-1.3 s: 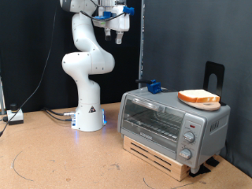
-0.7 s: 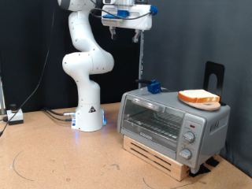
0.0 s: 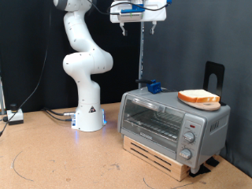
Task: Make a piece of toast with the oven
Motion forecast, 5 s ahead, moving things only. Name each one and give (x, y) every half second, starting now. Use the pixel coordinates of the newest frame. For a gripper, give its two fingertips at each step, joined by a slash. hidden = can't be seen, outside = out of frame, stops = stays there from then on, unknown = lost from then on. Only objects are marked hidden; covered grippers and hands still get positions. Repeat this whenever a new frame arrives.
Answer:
glass oven door with handle: (151, 124) (151, 124) (151, 124) (151, 124) (151, 124) (151, 124) (151, 124) (150, 124) (147, 126) (143, 130) (140, 134)
gripper: (127, 35)/(149, 34) (130, 39)/(150, 35) (134, 47)/(151, 41) (129, 68)/(147, 62) (125, 79)/(143, 73) (127, 81)/(143, 73) (122, 94)/(138, 86) (122, 106)/(137, 99) (113, 109)/(130, 103) (99, 118)/(118, 112) (94, 125)/(114, 119)

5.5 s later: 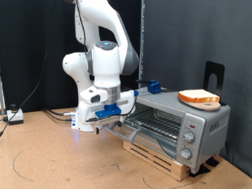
glass oven door with handle: (138, 137) (136, 141) (134, 147) (132, 153) (132, 156) stops
gripper: (98, 132)/(118, 126) (96, 140)/(117, 135) (90, 151)/(112, 146) (87, 164)/(109, 159) (83, 168)/(105, 163) (74, 159)/(96, 152) (86, 149)/(106, 137) (100, 129)/(117, 113) (109, 119)/(124, 103) (132, 101)/(133, 85) (139, 92)/(134, 80)

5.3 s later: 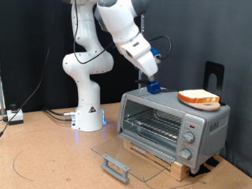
gripper: (151, 78)/(140, 70) (153, 66)/(141, 58) (156, 60)/(143, 56) (154, 60)/(145, 56) (147, 50)/(138, 49) (144, 56)/(135, 52) (147, 62)/(137, 59) (148, 67)/(139, 64) (150, 76)/(141, 72) (154, 84)/(145, 78) (156, 88)/(147, 82)

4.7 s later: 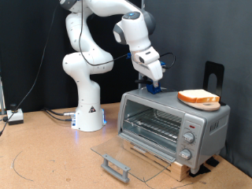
fork with blue grip block: (154, 87) (154, 87) (154, 87) (154, 87) (154, 87) (155, 86) (156, 83) (156, 76) (148, 74) (132, 76) (119, 77)
gripper: (155, 86)/(146, 80) (157, 88)/(148, 82) (159, 88)/(150, 82) (159, 88)/(149, 83) (159, 90)/(148, 85) (156, 89)/(151, 86) (158, 86)/(153, 84) (158, 74)/(153, 73) (149, 76)/(146, 75) (130, 78)/(129, 76) (116, 79)/(114, 77)

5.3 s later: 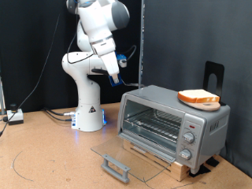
fork with blue grip block: (118, 79) (126, 84) (135, 88) (143, 93) (147, 92) (151, 91) (155, 91) (157, 88) (163, 90) (171, 92) (169, 90)
slice of bread: (198, 96) (198, 96) (198, 96) (198, 96) (199, 96) (199, 96) (199, 96) (198, 95) (198, 95) (199, 95) (198, 90)
gripper: (116, 82)/(115, 79) (122, 91)/(121, 87) (128, 93)/(127, 90) (141, 95)/(140, 92) (152, 95)/(150, 92) (154, 93)/(152, 90) (153, 93)/(150, 89) (154, 89)/(151, 86) (163, 92)/(160, 89) (171, 94)/(168, 91) (168, 95)/(166, 92)

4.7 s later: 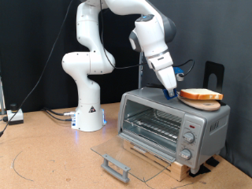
fork with blue grip block: (172, 92) (167, 89) (161, 87) (141, 90) (118, 91) (102, 91) (95, 96) (87, 115) (101, 118) (116, 116) (129, 114)
slice of bread: (201, 94) (195, 88) (190, 84) (171, 88) (149, 91) (132, 91) (124, 96) (115, 118) (128, 119) (142, 118) (152, 118)
gripper: (171, 95)/(169, 92) (166, 93)/(164, 89) (161, 89)/(159, 86) (140, 94)/(139, 91) (117, 95)/(117, 91) (95, 93)/(96, 90) (92, 100)/(92, 96) (84, 118)/(84, 114) (98, 122)/(96, 117) (115, 119)/(112, 115) (130, 116)/(126, 112)

